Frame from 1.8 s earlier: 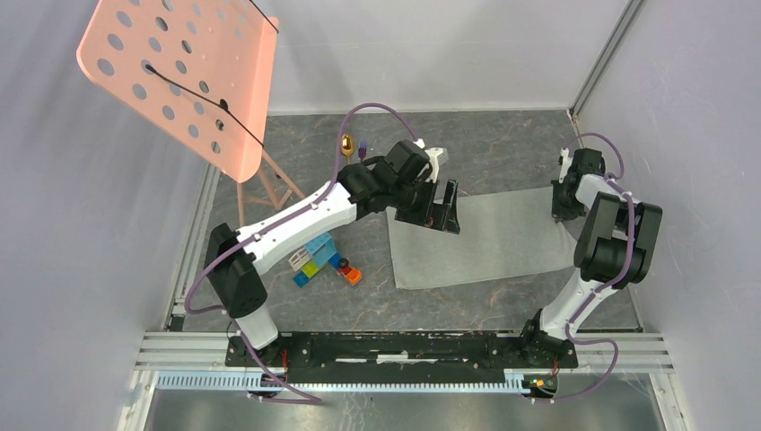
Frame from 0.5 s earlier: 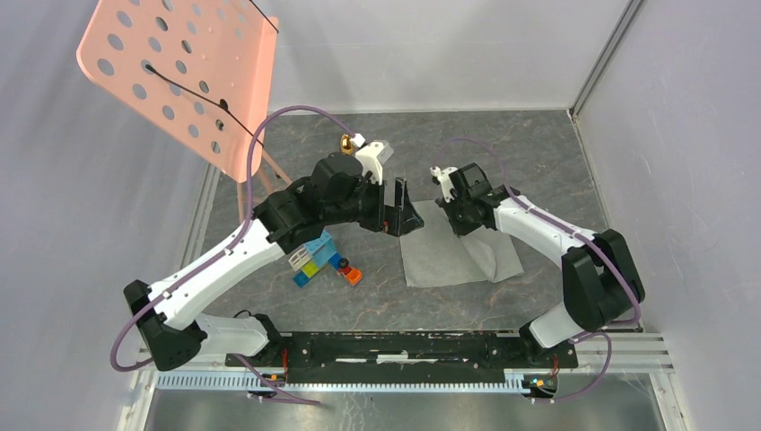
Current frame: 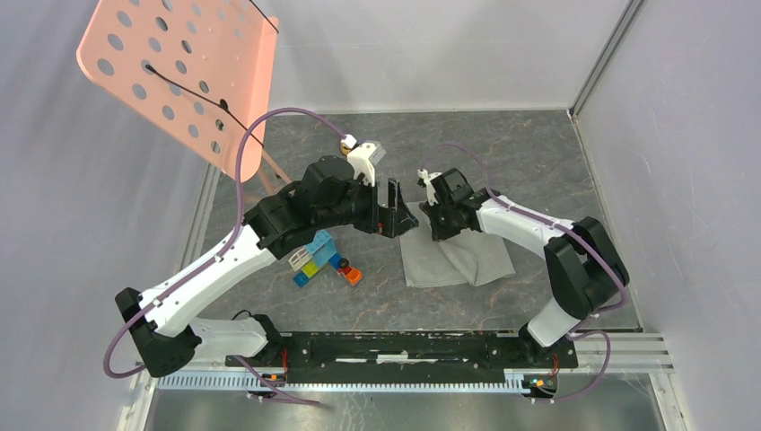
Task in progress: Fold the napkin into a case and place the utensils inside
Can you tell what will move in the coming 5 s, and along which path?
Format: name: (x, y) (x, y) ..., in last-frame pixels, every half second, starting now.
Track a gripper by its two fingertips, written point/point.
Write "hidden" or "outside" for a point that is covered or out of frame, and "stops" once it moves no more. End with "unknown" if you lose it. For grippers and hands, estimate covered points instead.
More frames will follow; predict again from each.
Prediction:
robot's left gripper: (388, 214)/(417, 222) (386, 214)/(415, 222) (383, 213)/(412, 221) (382, 213)/(411, 222) (382, 215)/(411, 223) (381, 215)/(410, 224) (382, 216)/(411, 224) (380, 221)/(409, 229) (396, 236)/(424, 241) (397, 237)/(426, 240) (388, 228)/(417, 231)
robot's right gripper: (435, 237)/(435, 237) (425, 234)/(425, 234) (424, 234)/(424, 234) (426, 230)/(426, 230) (426, 227)/(426, 227) (428, 224)/(428, 224) (427, 225)/(427, 225) (424, 210)/(443, 206) (453, 252)/(466, 252) (445, 266)/(454, 265) (403, 262)/(412, 260)

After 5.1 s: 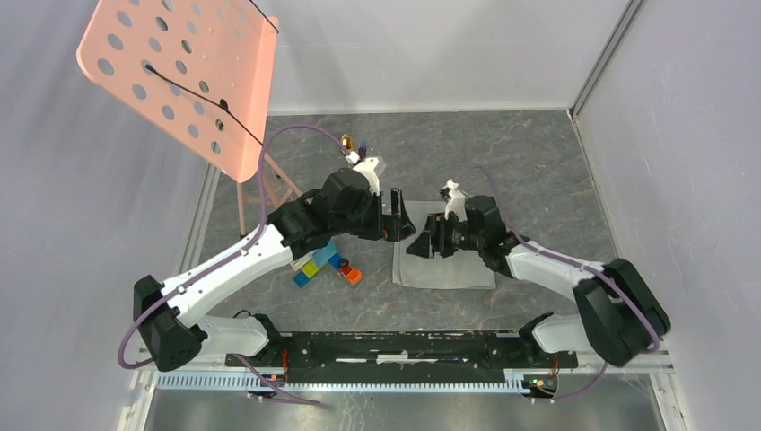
grey cloth napkin: (444, 245) (465, 238) (473, 234) (470, 232) (464, 231) (464, 233) (465, 235) (464, 239) stops
robot's left gripper: (384, 227)/(414, 230) (393, 233)/(423, 236) (416, 214)/(445, 215) (411, 224)/(434, 228) (398, 258)/(421, 260) (417, 205)/(441, 208) (409, 237)/(424, 239) (405, 264)/(420, 264) (413, 259)/(422, 258) (412, 263)/(419, 262) (415, 262)/(415, 262)
robot's right gripper: (408, 250)/(420, 247) (477, 260)/(483, 261) (485, 215)/(502, 214) (485, 240)/(500, 239) (475, 238)/(493, 235) (499, 235)/(514, 237) (482, 228)/(496, 226) (490, 231)/(510, 230) (491, 266)/(506, 267) (491, 273)/(507, 276) (491, 280)/(500, 282)

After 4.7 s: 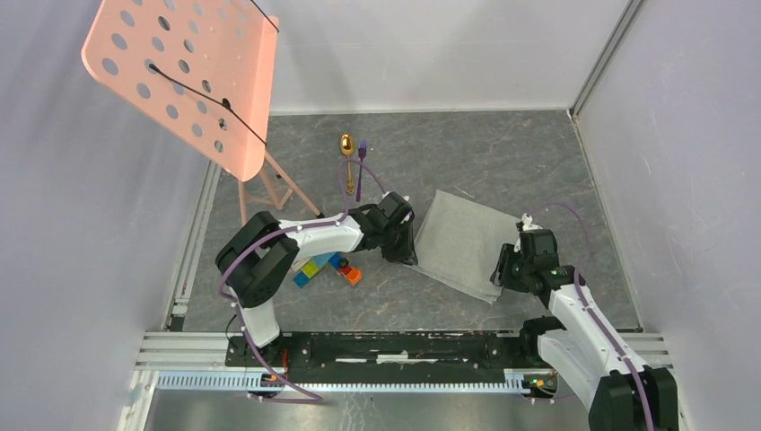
robot's left gripper: (414, 263)/(417, 262) (415, 259)/(415, 259) (411, 258)/(411, 258) (406, 265)/(406, 265) (406, 267)/(406, 267) (405, 270)/(407, 270) (417, 256)/(417, 256) (413, 262)/(413, 262) (415, 261)/(415, 261) (411, 262)/(419, 261) (435, 242)/(443, 242)
robot's right gripper: (491, 278)/(502, 281) (492, 280)/(501, 282) (492, 277)/(501, 279) (484, 282)/(493, 283) (476, 290)/(483, 290) (480, 293)/(487, 294) (440, 231)/(447, 231) (428, 217)/(433, 218) (429, 182)/(434, 183) (459, 176)/(474, 176) (476, 210)/(489, 213)

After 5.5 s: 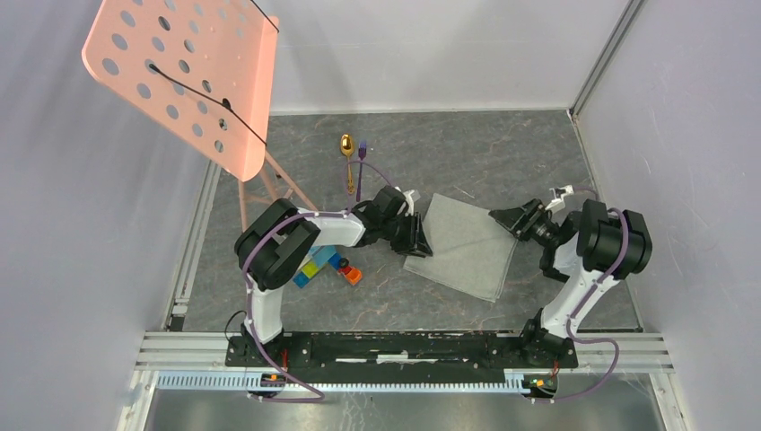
robot's left gripper: (425, 255)/(430, 254) (425, 255)/(432, 254) (427, 245)/(440, 244) (423, 247)/(437, 246) (412, 239)/(431, 240) (408, 262)/(418, 262) (408, 262)/(422, 264) (432, 232)/(445, 232) (427, 232)/(442, 232) (428, 237)/(446, 238) (411, 259)/(429, 260)
robot's right gripper: (491, 212)/(498, 218) (521, 194)/(534, 204) (474, 237)/(490, 239) (480, 271)/(498, 275) (502, 230)/(522, 236) (503, 225)/(514, 227) (496, 212)/(513, 213) (480, 256)/(493, 257) (490, 259)/(504, 261) (501, 278)/(510, 281) (502, 286)/(507, 287)

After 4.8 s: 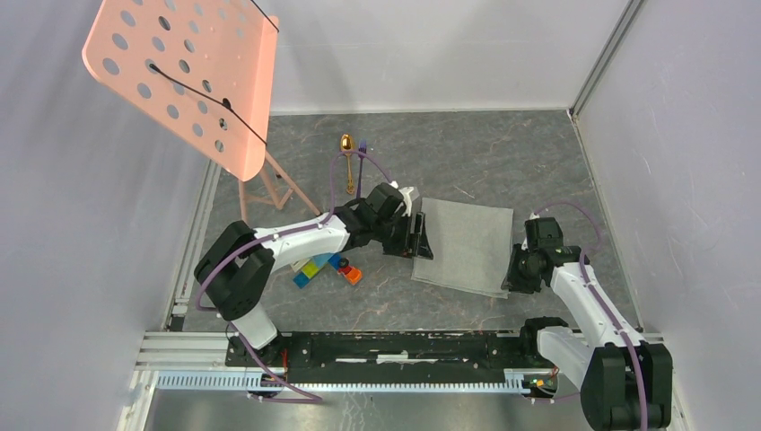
robot's left gripper: (413, 255)/(432, 257) (411, 260)/(429, 261) (410, 261)/(428, 263) (407, 265)/(426, 266) (407, 272)/(418, 273) (407, 274)/(412, 275) (410, 274)/(413, 274) (410, 274)/(414, 275) (401, 275)/(409, 276) (413, 269)/(419, 270) (414, 270)/(417, 270)
robot's right gripper: (502, 286)/(507, 288) (501, 286)/(506, 288) (503, 287)/(504, 287) (503, 282)/(503, 282) (475, 263)/(475, 263) (448, 219)/(448, 219) (437, 202)/(437, 202) (436, 204)/(436, 204) stops

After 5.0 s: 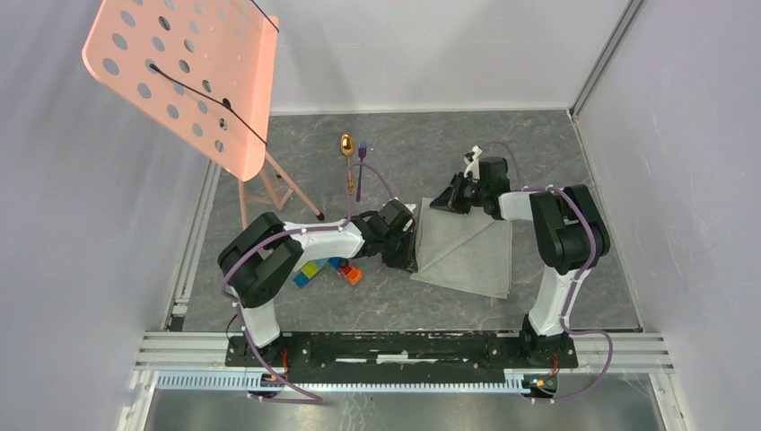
robot's left gripper: (414, 270)/(417, 270) (415, 270)/(416, 270) (415, 270)/(415, 270) (416, 270)/(416, 270) (416, 270)/(416, 270) (415, 270)/(415, 270) (415, 270)/(415, 270) (415, 270)/(415, 270) (415, 270)/(415, 270) (409, 269)/(417, 270) (439, 253)/(458, 255)
robot's right gripper: (432, 205)/(432, 205) (431, 202)/(431, 202) (434, 195)/(450, 192) (425, 263)/(436, 259) (423, 256)/(431, 254) (440, 248)/(449, 249) (462, 229)/(471, 233) (483, 216)/(491, 222) (504, 197)/(513, 204) (473, 198)/(488, 198) (451, 225)/(464, 229)

